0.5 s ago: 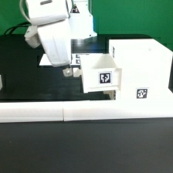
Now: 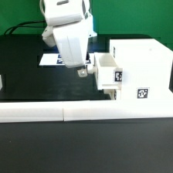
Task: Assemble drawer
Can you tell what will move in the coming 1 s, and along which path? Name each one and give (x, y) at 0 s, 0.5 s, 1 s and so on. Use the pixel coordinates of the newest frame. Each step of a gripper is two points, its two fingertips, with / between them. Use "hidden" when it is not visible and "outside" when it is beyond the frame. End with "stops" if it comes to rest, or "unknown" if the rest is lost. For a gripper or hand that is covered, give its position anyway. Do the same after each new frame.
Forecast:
white drawer with knob: (116, 71) (131, 71) (133, 71)
gripper: (82, 74)/(84, 61) (98, 77)/(98, 63) (98, 75)/(102, 61)

